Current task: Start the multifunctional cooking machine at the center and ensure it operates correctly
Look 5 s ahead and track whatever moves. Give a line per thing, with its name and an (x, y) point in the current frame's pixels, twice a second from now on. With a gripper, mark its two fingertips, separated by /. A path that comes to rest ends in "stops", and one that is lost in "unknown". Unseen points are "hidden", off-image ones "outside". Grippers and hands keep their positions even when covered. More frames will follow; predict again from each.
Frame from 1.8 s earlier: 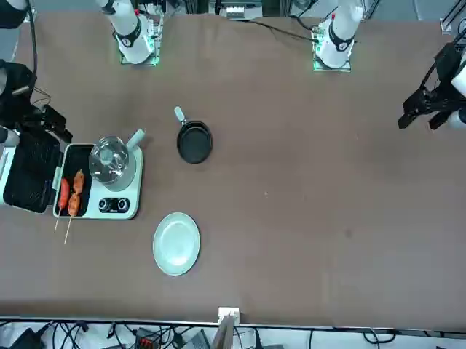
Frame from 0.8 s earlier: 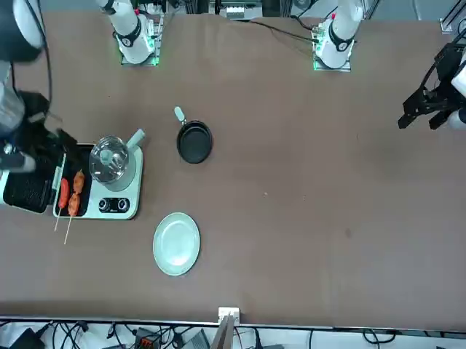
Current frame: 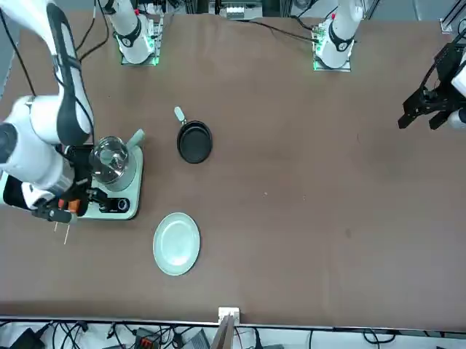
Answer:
left gripper: (108, 204)/(87, 198) (118, 209)/(99, 201) (116, 208)/(98, 201) (114, 208)/(96, 201) (113, 208)/(96, 201) (111, 207)/(98, 202) stops

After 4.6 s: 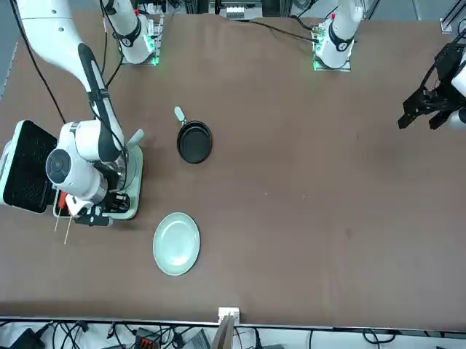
left gripper: (110, 205)/(99, 204) (109, 204)/(100, 206) (109, 203)/(100, 207) (108, 201)/(100, 208) (109, 199)/(99, 210) (110, 197)/(98, 212) (109, 195)/(97, 210) (106, 192)/(93, 208) (101, 191)/(86, 208) (94, 189)/(78, 207) (87, 181)/(70, 196)

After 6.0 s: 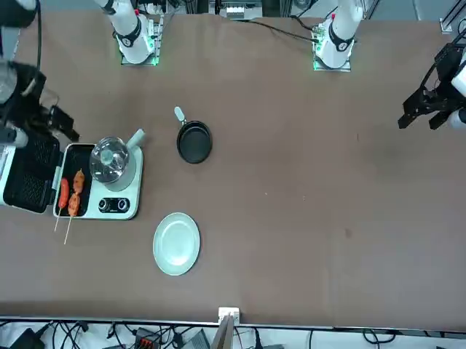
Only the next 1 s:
left gripper: (77, 141)/(51, 142) (78, 133)/(51, 132) (79, 127)/(51, 125)

